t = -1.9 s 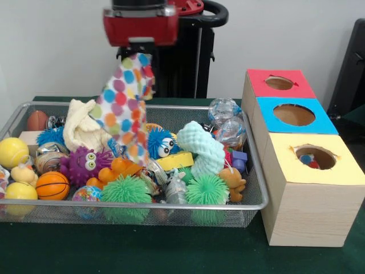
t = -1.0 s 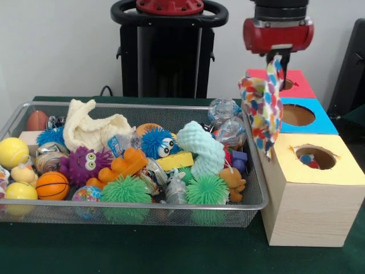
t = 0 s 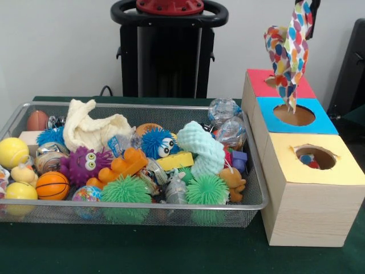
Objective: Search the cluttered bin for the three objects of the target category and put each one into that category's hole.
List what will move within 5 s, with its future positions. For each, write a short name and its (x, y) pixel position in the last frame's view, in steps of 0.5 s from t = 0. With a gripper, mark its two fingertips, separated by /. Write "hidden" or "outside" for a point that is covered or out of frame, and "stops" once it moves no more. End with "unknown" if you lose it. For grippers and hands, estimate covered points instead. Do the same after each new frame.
polka dot cloth: (289, 54) (314, 81) (338, 120) (327, 167) (265, 187) (237, 191) (302, 146) (304, 126) (291, 115) (269, 107) (272, 93)
gripper: (299, 38)/(299, 38) (326, 66)/(326, 66) (350, 104)/(350, 104) (339, 150)/(339, 150) (271, 175)/(271, 175) (260, 170)/(260, 170) (321, 126)/(321, 126) (335, 95)/(335, 95) (308, 98)/(308, 98) (286, 88)/(286, 88) (285, 75)/(285, 75)

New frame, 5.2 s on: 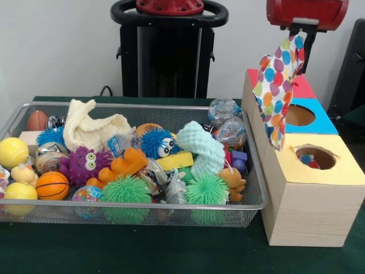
polka dot cloth: (278, 89) (283, 86) (270, 103) (266, 122) (302, 140) (326, 157) (295, 182) (278, 187) (298, 179) (290, 170) (259, 158)
gripper: (288, 73)/(288, 73) (294, 70)/(294, 70) (284, 84)/(284, 84) (277, 103)/(277, 103) (307, 121)/(307, 121) (337, 138)/(337, 138) (314, 158)/(314, 158) (290, 167)/(290, 167) (305, 164)/(305, 164) (312, 152)/(312, 152) (268, 143)/(268, 143)

